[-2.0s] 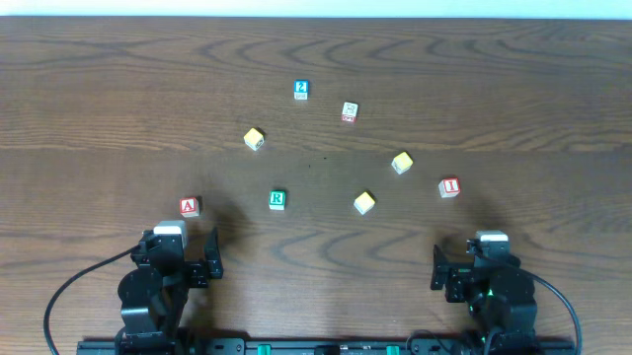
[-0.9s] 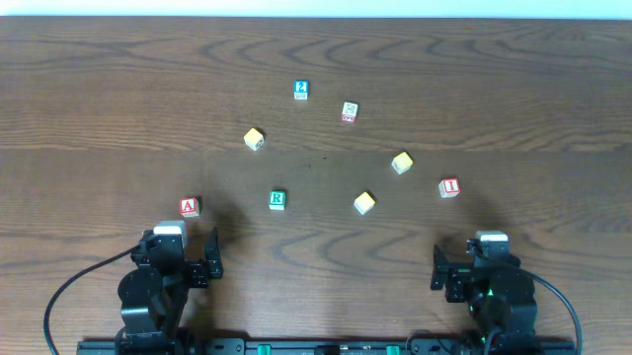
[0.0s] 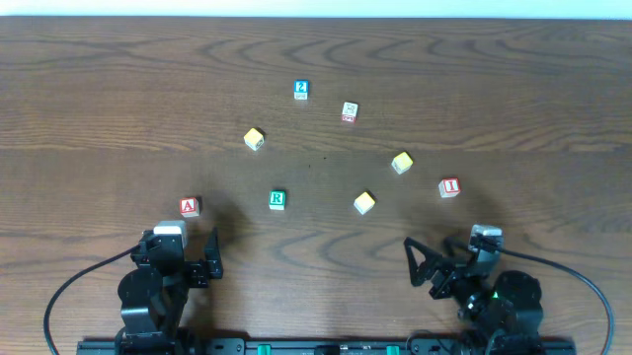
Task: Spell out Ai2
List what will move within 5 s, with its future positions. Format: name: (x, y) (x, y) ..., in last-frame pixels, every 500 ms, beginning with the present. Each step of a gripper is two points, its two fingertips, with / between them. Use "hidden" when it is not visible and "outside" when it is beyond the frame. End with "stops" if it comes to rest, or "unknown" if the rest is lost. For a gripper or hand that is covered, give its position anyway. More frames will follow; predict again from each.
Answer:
robot's right gripper: (407, 242)/(441, 242) (402, 233)/(427, 224) (415, 183)/(452, 192) (427, 181)/(474, 178) (439, 194)/(477, 187) (434, 186)/(465, 182) (437, 188)/(461, 184) (437, 192)/(459, 189) (442, 191)/(455, 189) (437, 184)/(448, 185) (377, 118)/(389, 119)

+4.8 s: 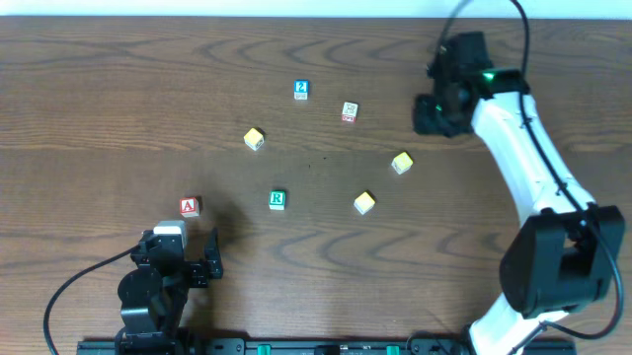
robot's left gripper: (166, 229)/(214, 230) (166, 229)/(214, 230) (166, 229)/(214, 230) (166, 229)/(214, 230) (166, 229)/(214, 230) (166, 229)/(214, 230) (166, 229)/(214, 230) (166, 229)/(214, 230) (166, 229)/(214, 230) (170, 225)/(210, 215) (171, 179)/(213, 173)
robot's right gripper: (415, 122)/(427, 122) (337, 141)/(348, 142) (324, 150)/(336, 151) (322, 160)/(333, 161) (324, 156)/(335, 156) (319, 156)/(338, 157) (313, 148)/(341, 147) (308, 112)/(363, 103) (344, 182)/(404, 158) (374, 250)/(428, 227) (345, 212)/(396, 193)

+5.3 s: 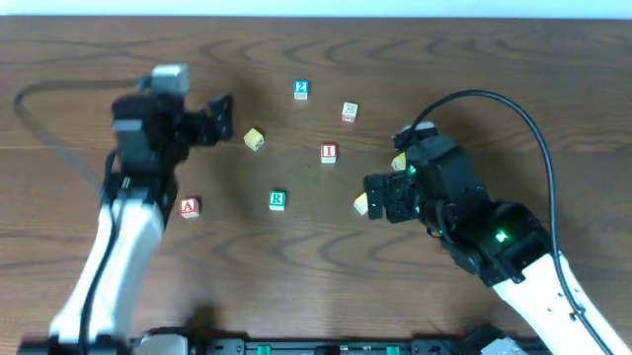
robot's left gripper: (182, 97)/(228, 97) (273, 39)/(313, 56) (289, 81)/(326, 97) (277, 83)/(318, 89) (285, 90)/(316, 93) (291, 90)/(310, 91) (294, 88)/(308, 89) (295, 88)/(306, 89) (312, 106)/(324, 107) (368, 152)/(380, 153) (355, 138)/(367, 138)
robot's right gripper: (366, 182)/(420, 172) (376, 178)/(430, 173) (378, 185)/(432, 180) (378, 185)/(432, 180) (376, 184)/(430, 179) (376, 183)/(430, 178) (376, 183)/(430, 178) (376, 183)/(430, 178) (415, 180)/(473, 180) (462, 213)/(526, 216) (459, 214)/(522, 215)

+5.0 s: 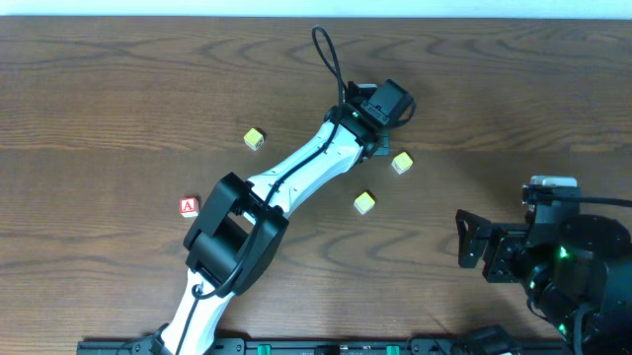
robot's left gripper: (356, 138)/(368, 138) (351, 148)/(362, 149) (349, 150)/(360, 150) (345, 145)/(356, 145) (342, 144)/(359, 144) (333, 116)/(353, 117) (247, 86)/(248, 86) (176, 172)/(202, 164) (174, 224)/(206, 215) (175, 218)/(205, 212) (183, 214)/(209, 212)
robot's right gripper: (459, 214)/(522, 216) (459, 212)/(522, 213) (459, 210)/(522, 212) (458, 209)/(521, 211) (458, 209)/(521, 211) (458, 209)/(521, 211) (422, 171)/(474, 173) (403, 155)/(457, 152) stops

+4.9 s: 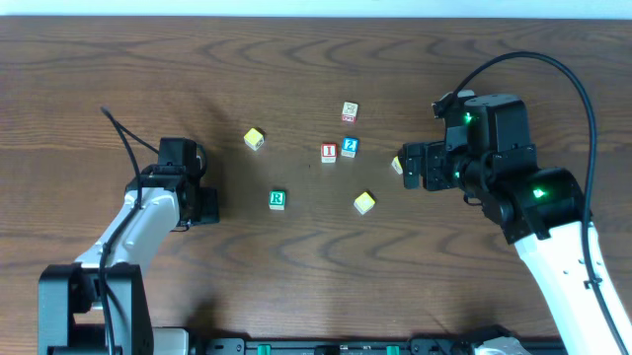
robot's left gripper: (182, 213)/(210, 211) (181, 210)/(200, 207) (186, 207)/(197, 206) (199, 150)/(211, 148) (277, 146)/(288, 146) (293, 148)/(304, 149) (298, 148)/(308, 148) (300, 153)/(311, 153) (301, 151)/(312, 151) (297, 150)/(317, 151) (293, 110)/(294, 110)
robot's right gripper: (400, 155)/(454, 148) (401, 158)/(454, 151) (401, 159)/(454, 151) (398, 155)/(450, 148) (396, 157)/(448, 150) (394, 159)/(446, 151) (394, 159)/(446, 151) (394, 159)/(446, 151) (394, 159)/(445, 152) (394, 160)/(445, 152) (400, 142)/(400, 142)

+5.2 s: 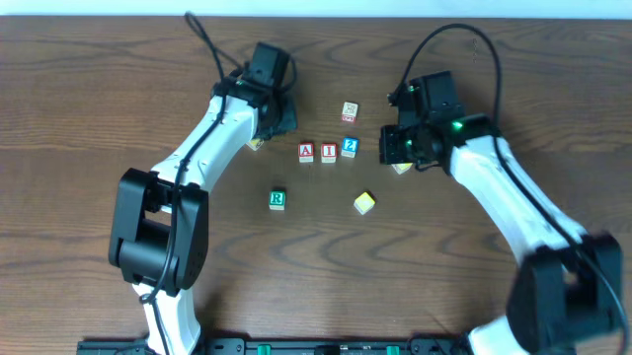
robot's left gripper: (278, 124)/(279, 124) (289, 150)/(289, 150) (291, 150)/(292, 149) (296, 155)/(296, 154) (297, 152)/(297, 152) (298, 148)/(299, 147) (300, 149)/(301, 148) (301, 150)/(302, 150) (289, 148)/(290, 148) (274, 143)/(274, 143) (259, 139)/(260, 138)
robot's right gripper: (383, 147)/(383, 147) (367, 150)/(367, 150) (365, 144)/(365, 144) (357, 141)/(357, 141) (355, 145)/(355, 145) (355, 147)/(355, 147) (347, 152)/(347, 152) (353, 161)/(353, 161) (356, 170)/(356, 170) (336, 183)/(336, 183) (333, 174)/(333, 174)

